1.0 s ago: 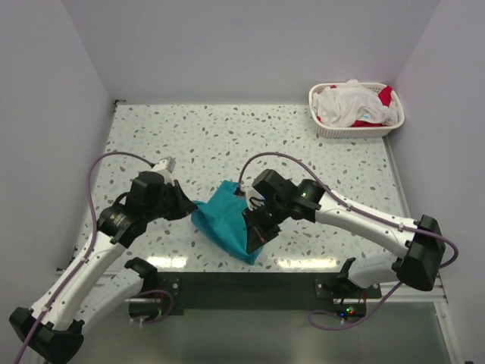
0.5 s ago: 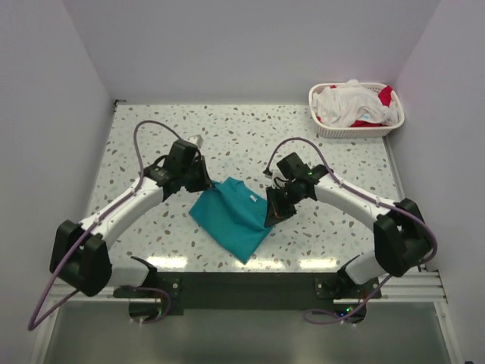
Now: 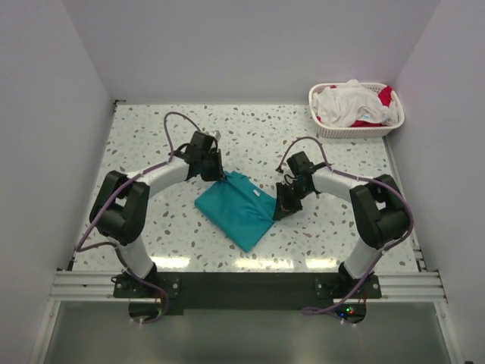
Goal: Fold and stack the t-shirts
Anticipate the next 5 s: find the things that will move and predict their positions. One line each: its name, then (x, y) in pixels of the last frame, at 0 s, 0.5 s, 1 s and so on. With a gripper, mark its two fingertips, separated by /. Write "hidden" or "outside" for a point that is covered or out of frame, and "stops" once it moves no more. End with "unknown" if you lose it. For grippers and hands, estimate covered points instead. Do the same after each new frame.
teal t-shirt: (238, 210) (239, 207) (239, 206) (239, 195) (243, 187) (244, 188) (246, 188) (247, 187) (247, 187) (247, 187) (254, 185)
robot's left gripper: (225, 178)/(225, 178) (218, 170)/(226, 168) (223, 174)/(230, 175) (227, 174)/(230, 173) (218, 164)/(225, 161) (216, 198)/(222, 196) (215, 172)/(222, 169) (219, 168)/(224, 165) (188, 144)/(207, 139) (147, 170)/(174, 164) (144, 170)/(170, 164)
robot's right gripper: (274, 219)/(274, 219) (275, 196)/(282, 196) (256, 210)/(263, 209) (259, 196)/(265, 197) (264, 166)/(271, 168) (258, 201)/(264, 204) (262, 173)/(269, 176) (265, 169)/(271, 172) (276, 172)/(288, 174) (276, 193)/(286, 193) (285, 191)/(285, 191)

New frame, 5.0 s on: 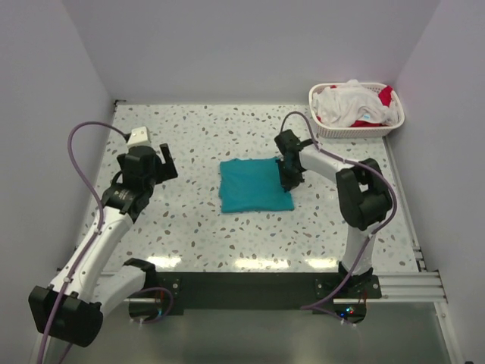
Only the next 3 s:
teal t-shirt: (255, 185) (323, 175) (324, 175) (324, 175) (327, 174) (346, 168) (358, 163)
robot's right gripper: (288, 190)/(288, 190) (348, 166)/(357, 164) (297, 178)/(313, 174) (294, 190)/(307, 187) (298, 189)/(302, 188) (326, 180)/(326, 180) (329, 168)/(332, 167)

